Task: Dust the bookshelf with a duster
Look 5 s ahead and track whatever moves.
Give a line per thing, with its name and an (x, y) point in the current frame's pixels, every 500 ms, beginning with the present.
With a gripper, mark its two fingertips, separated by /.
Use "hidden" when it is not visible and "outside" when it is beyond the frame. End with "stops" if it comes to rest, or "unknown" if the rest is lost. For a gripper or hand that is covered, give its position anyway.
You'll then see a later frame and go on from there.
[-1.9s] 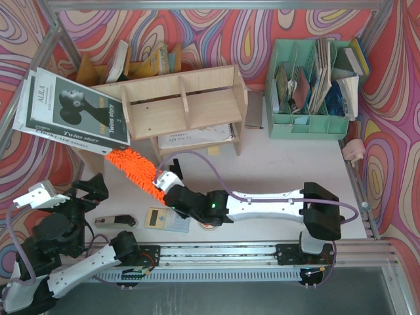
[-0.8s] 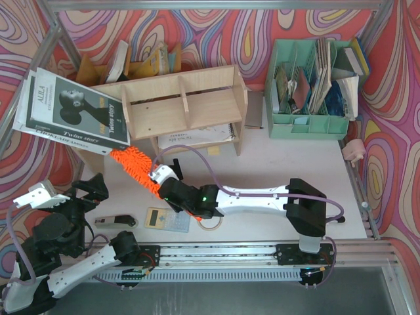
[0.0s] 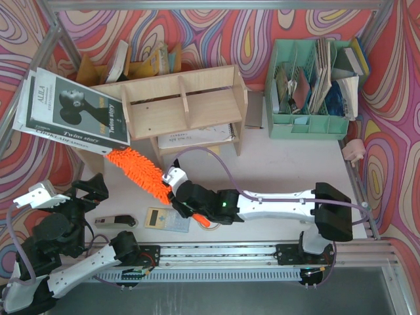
orange fluffy duster: (145, 177) (146, 191) (145, 194) (149, 204) (134, 193) (136, 188) (142, 194) (140, 183) (169, 188) (190, 182) (200, 171)
robot's right gripper: (173, 206)/(177, 201) (188, 225)/(191, 219) (189, 224)/(192, 218) (194, 229)/(196, 223) (185, 213)/(187, 207) (186, 211)/(188, 205) (193, 213)/(194, 207) (189, 207)/(191, 200) (212, 210)/(214, 204) (234, 203)/(237, 198) (242, 191)/(245, 184)

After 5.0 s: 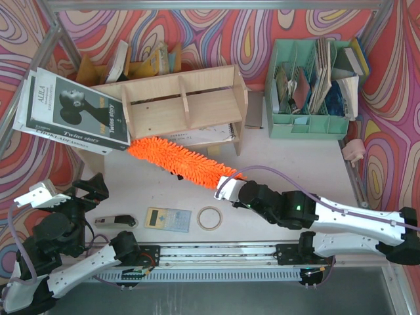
orange fluffy duster: (199, 171) (200, 177) (203, 176) (215, 175) (227, 174) (228, 174) (223, 166) (215, 160) (218, 160) (228, 158) (231, 157)
robot's right gripper: (242, 190)/(245, 184) (244, 196)/(246, 190) (251, 194)/(253, 188) (269, 195)/(271, 189) (279, 196)/(282, 190) (271, 196)/(274, 189) (268, 192)/(271, 186) (250, 192)/(253, 186) (242, 192)/(247, 188) (257, 191)/(262, 187) (237, 195)/(241, 190)

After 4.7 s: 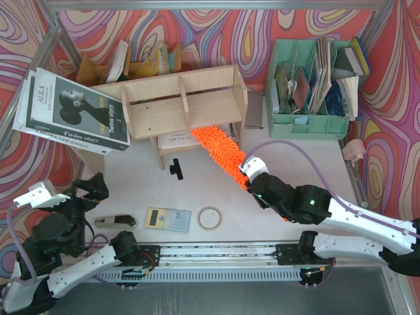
orange fluffy duster: (229, 158) (232, 157) (234, 156) (230, 154) (228, 153) (236, 154) (243, 154) (240, 151) (224, 159) (211, 165) (217, 162)
robot's right gripper: (254, 192)/(259, 188) (238, 194)/(242, 189) (256, 189)/(262, 186) (256, 189)/(262, 186) (247, 189)/(253, 186) (258, 191)/(264, 189) (256, 193)/(262, 190) (254, 190)/(260, 188) (240, 193)/(246, 190) (228, 203)/(233, 199) (242, 196)/(247, 193)

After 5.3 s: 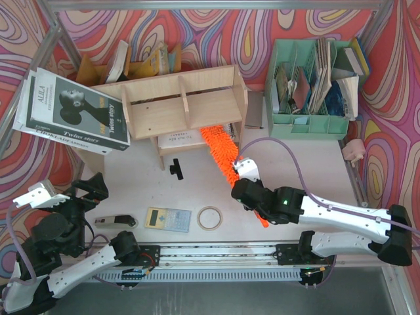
orange fluffy duster: (228, 159) (206, 171) (204, 174) (208, 172) (206, 174) (207, 176) (210, 181) (213, 182) (228, 173) (237, 170) (226, 170)
robot's right gripper: (243, 195)/(249, 193) (230, 208)/(235, 204) (229, 209)/(234, 205) (231, 207)/(236, 203) (229, 209)/(234, 205) (236, 221)/(240, 216) (236, 216)/(240, 211) (238, 219)/(243, 215) (247, 206)/(252, 203) (252, 205)/(258, 203) (239, 207)/(244, 204)

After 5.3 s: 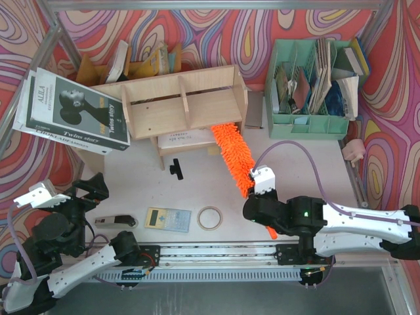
orange fluffy duster: (241, 165) (221, 172) (211, 178) (211, 182) (224, 181) (234, 189) (235, 201) (230, 201) (224, 196) (229, 191) (225, 190)
robot's right gripper: (252, 202)/(258, 200) (234, 209)/(239, 205) (235, 212)/(240, 207) (237, 217)/(241, 212) (250, 215)/(255, 211) (267, 225)/(272, 220) (268, 234)/(271, 228) (260, 232)/(265, 227) (249, 227)/(254, 223) (247, 223)/(252, 220) (250, 220)/(255, 217)

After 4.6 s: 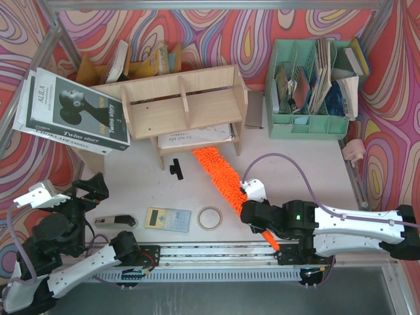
orange fluffy duster: (230, 190) (224, 190) (234, 189) (210, 195) (217, 192) (231, 190) (239, 187) (241, 186) (243, 189) (240, 188) (237, 188)
robot's right gripper: (249, 221)/(254, 218) (243, 221)/(248, 218) (247, 221)/(253, 219) (231, 227)/(236, 223) (238, 223)/(243, 220) (237, 223)/(242, 220) (252, 218)/(258, 217) (250, 217)/(256, 216) (252, 222)/(258, 220) (247, 216)/(253, 215) (247, 220)/(252, 218)

